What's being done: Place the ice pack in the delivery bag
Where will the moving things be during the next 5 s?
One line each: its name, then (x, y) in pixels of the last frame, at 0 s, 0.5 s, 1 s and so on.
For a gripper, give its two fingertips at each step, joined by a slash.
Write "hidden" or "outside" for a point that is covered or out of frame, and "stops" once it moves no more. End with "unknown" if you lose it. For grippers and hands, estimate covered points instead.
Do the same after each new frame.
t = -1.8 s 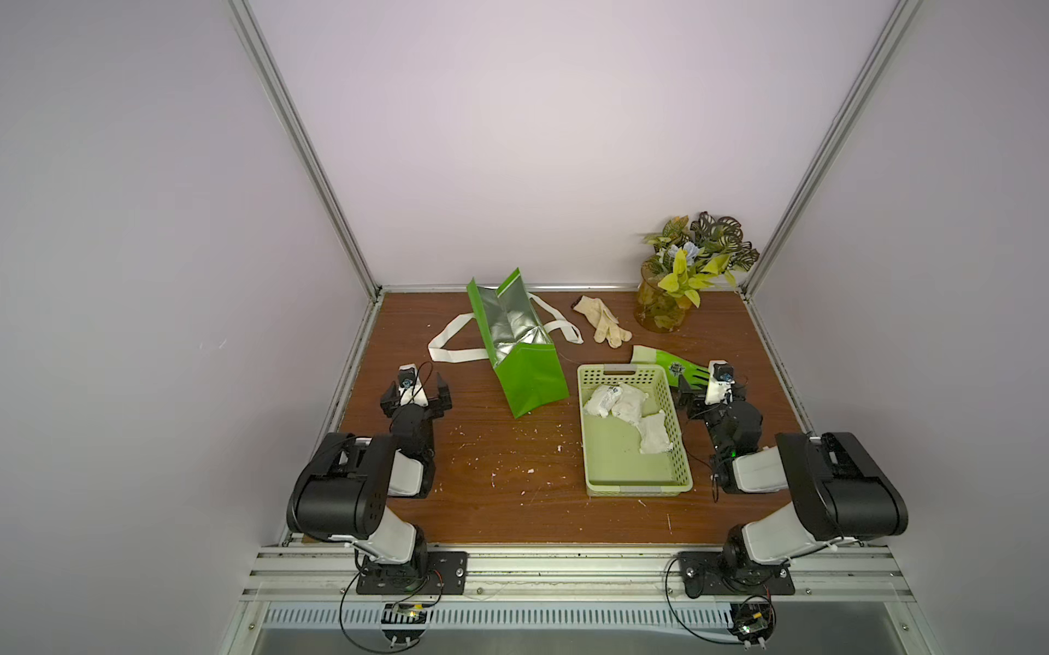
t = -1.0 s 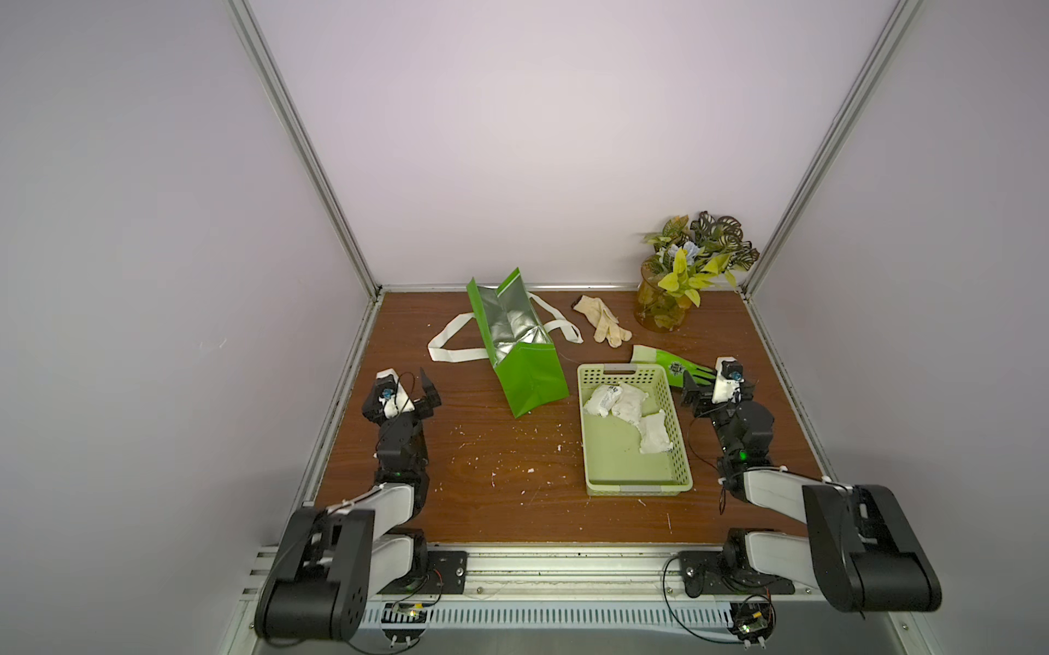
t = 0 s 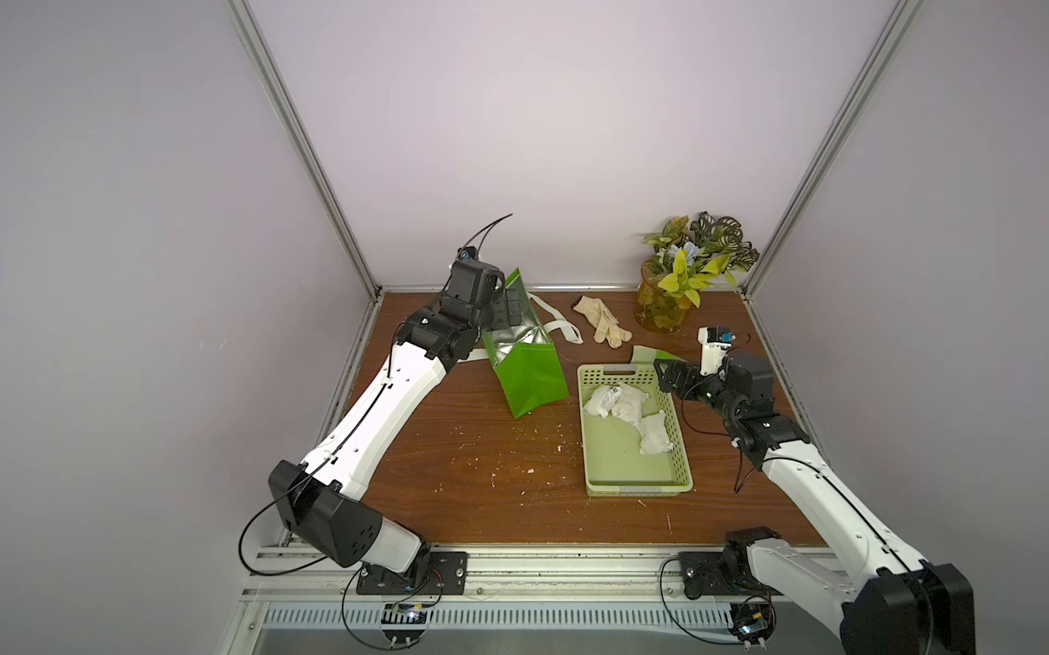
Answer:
white ice pack: (603, 400) (603, 400) (603, 400) (603, 400) (603, 400) (603, 400) (602, 401) (598, 374) (552, 322) (508, 318) (504, 338)
robot's left gripper: (467, 307)/(511, 299) (474, 320)/(504, 319) (481, 315)/(484, 315) (487, 323)/(487, 323) (492, 338)/(492, 338) (492, 337)/(492, 337) (494, 335)/(494, 335) (497, 341)/(497, 341) (496, 335)/(496, 335) (487, 334)/(487, 334) (483, 333)/(483, 333)
robot's right gripper: (656, 360)/(690, 364) (657, 360)/(691, 365) (652, 364)/(684, 368) (619, 362)/(648, 360) (601, 391)/(629, 397) (589, 388)/(617, 397) (590, 396)/(613, 402) (597, 396)/(616, 398) (550, 307)/(569, 307) (497, 321)/(515, 321) (495, 322)/(517, 321)

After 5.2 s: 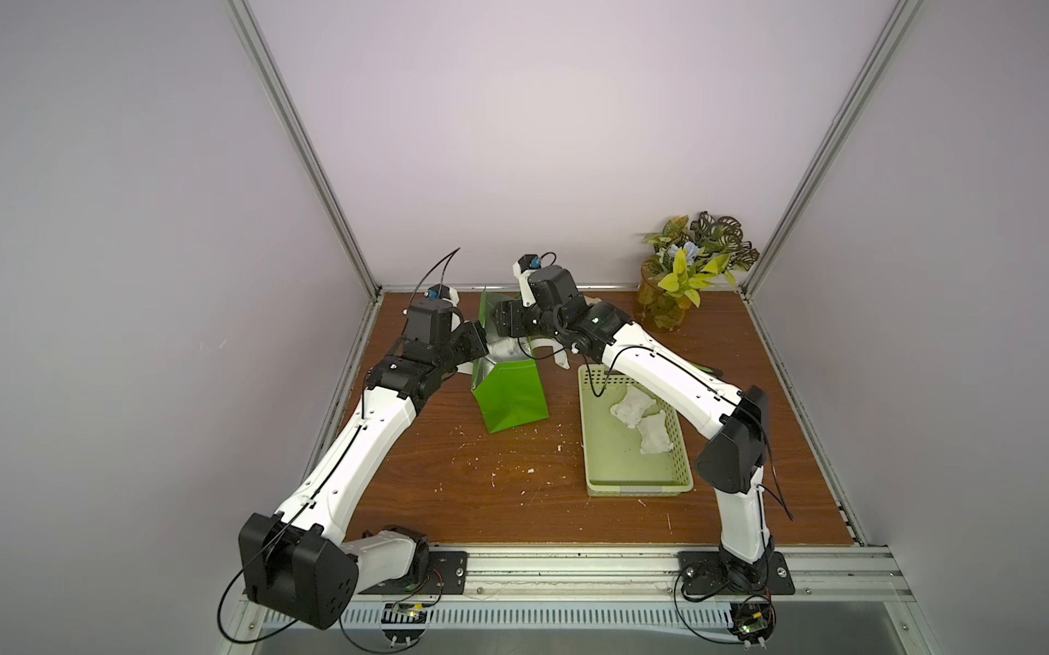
white ice pack: (631, 406) (631, 406) (631, 406) (630, 407) (625, 400) (618, 388) stops
robot's right gripper: (491, 314)/(520, 311) (577, 335)/(613, 332) (605, 393)/(638, 407) (613, 400)/(644, 415) (624, 387)/(629, 389) (615, 370)/(638, 375) (606, 396)/(636, 374) (606, 400)/(627, 373) (605, 399)/(622, 379) (610, 395)/(623, 382) (602, 349)/(617, 338)

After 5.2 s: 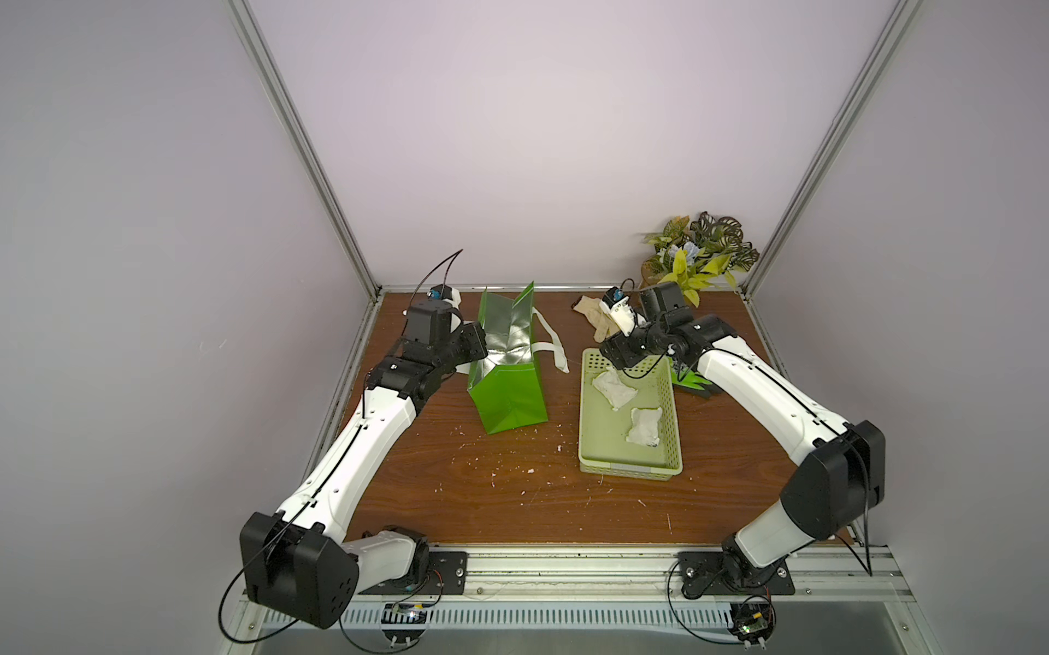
white ice pack: (615, 388) (615, 388) (615, 388) (610, 372) (575, 329) (515, 305) (513, 326) hidden hidden hidden hidden
robot's right gripper: (602, 349)/(623, 334) (604, 399)/(632, 380) (602, 402)/(626, 387) (608, 402)/(626, 391) (569, 332)/(589, 321) (493, 323)/(514, 317) (506, 342)/(531, 335) (535, 331)/(573, 317) (623, 421)/(662, 422) (630, 423)/(666, 431) (631, 421)/(650, 424)

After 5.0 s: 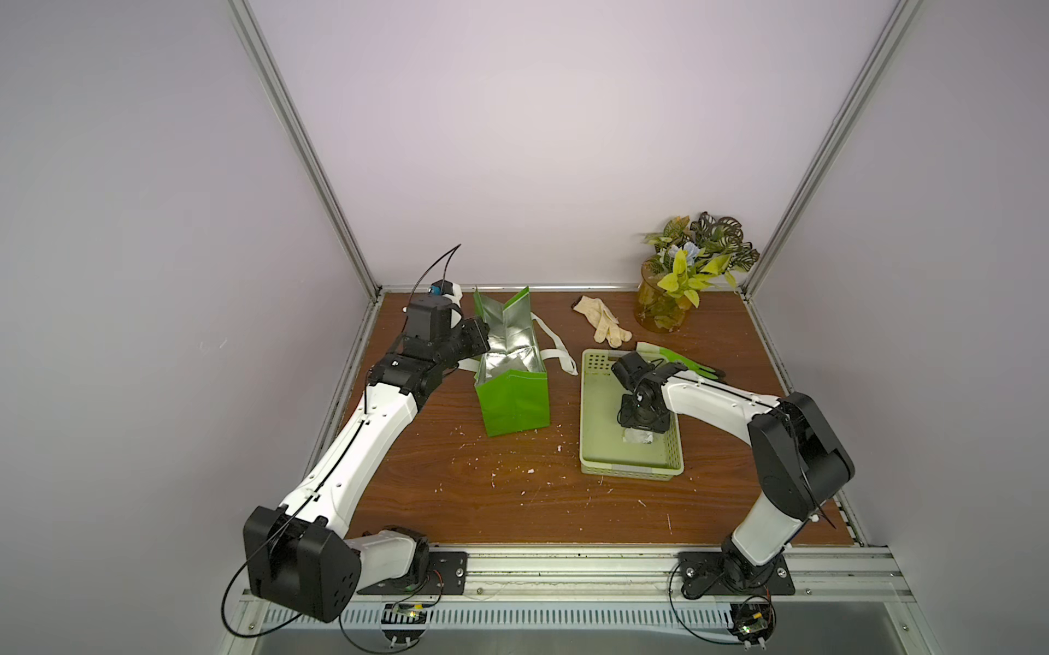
white ice pack: (639, 426) (606, 365) (506, 306) (499, 337) hidden hidden hidden hidden hidden hidden hidden
robot's left gripper: (487, 328)/(487, 327) (488, 328)/(488, 328) (487, 327)/(487, 326) (484, 327)/(484, 327) (484, 327)/(484, 327) (471, 317)/(490, 310) (465, 338)/(496, 333) (471, 365)/(489, 363) (474, 361)/(479, 361) stops
robot's right gripper: (631, 421)/(650, 424) (596, 358)/(614, 360) (499, 302)/(516, 300) (496, 338)/(514, 333) (499, 319)/(531, 307) (564, 354)/(600, 334) (571, 375)/(602, 341) (564, 382)/(592, 343) (561, 393)/(585, 351) (555, 401)/(576, 357) (522, 416)/(528, 388)

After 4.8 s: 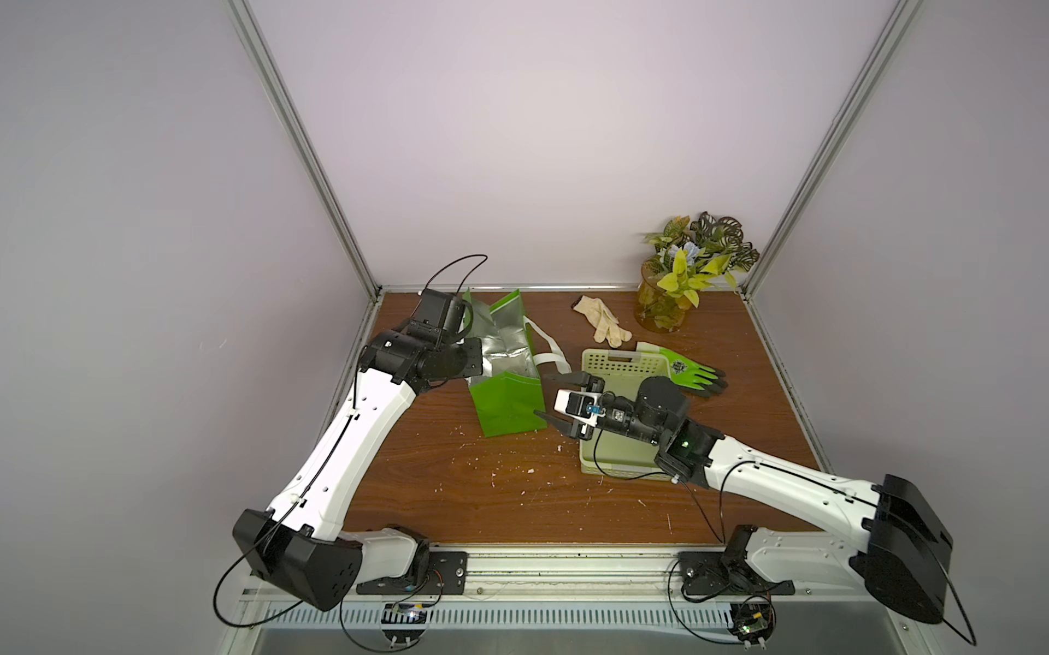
white adhesive backing strip: hidden hidden hidden hidden hidden hidden hidden hidden hidden (487, 341) (496, 317)
robot's left gripper: (473, 361)/(473, 361) (482, 362)/(482, 362) (489, 361)/(489, 361) (490, 361)/(490, 361) (490, 361)/(490, 361) (490, 361)/(490, 361) (480, 363)/(496, 357) (459, 358)/(488, 347) (466, 365)/(492, 357) (480, 368)/(485, 366) (478, 366)/(478, 366)
robot's right gripper: (536, 412)/(545, 378) (500, 410)/(504, 390) (489, 400)/(492, 384) (484, 393)/(487, 379) (486, 385)/(488, 375) (486, 379)/(486, 379) (487, 371)/(487, 371) (492, 356)/(492, 356) (492, 350)/(492, 350) (492, 348)/(492, 348) (512, 305)/(512, 305)

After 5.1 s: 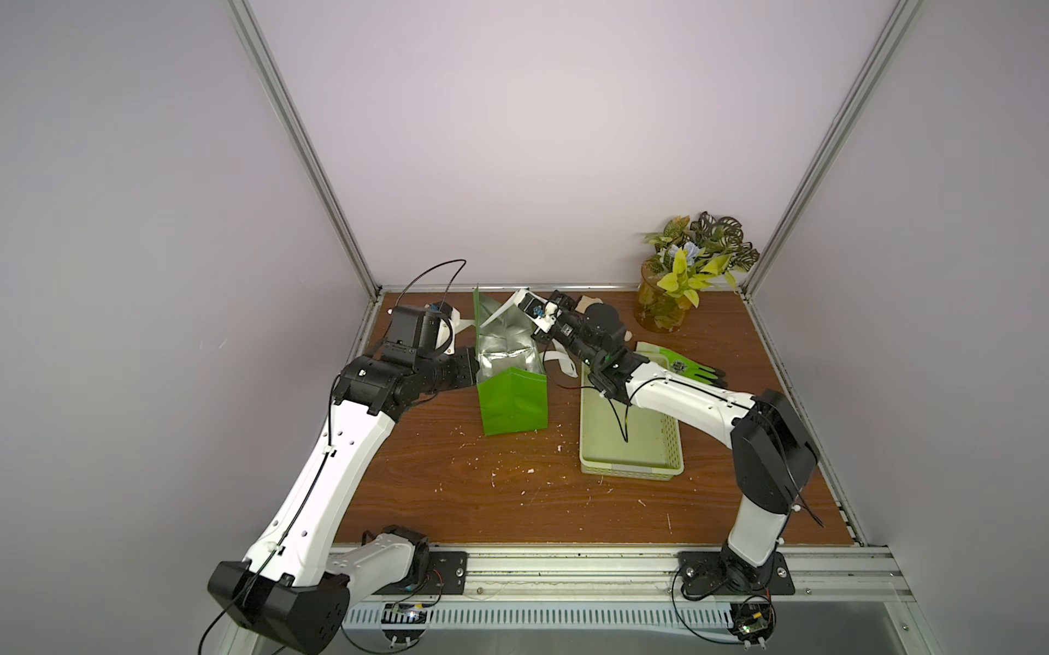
white adhesive backing strip: (498, 313) (519, 272) (570, 255) (646, 281) (703, 346) (711, 388) (721, 398) stops
robot's left gripper: (478, 366)/(478, 366) (477, 368)/(477, 368) (476, 368)/(476, 368) (459, 343)/(486, 338) (453, 335)/(483, 329) (452, 335)/(483, 329) (441, 325)/(484, 317) (440, 330)/(478, 319) (421, 326)/(453, 312) (410, 351)/(447, 336) (413, 352)/(446, 339)
robot's right gripper: (520, 294)/(520, 294) (557, 246)/(557, 246) (586, 236)/(586, 236) (693, 250)/(693, 250) (756, 352)/(756, 352) (762, 386)/(762, 386) (746, 335)/(787, 351) (616, 337)/(640, 328) (555, 368)/(570, 358) (549, 367)/(570, 348) (541, 335)/(560, 315)

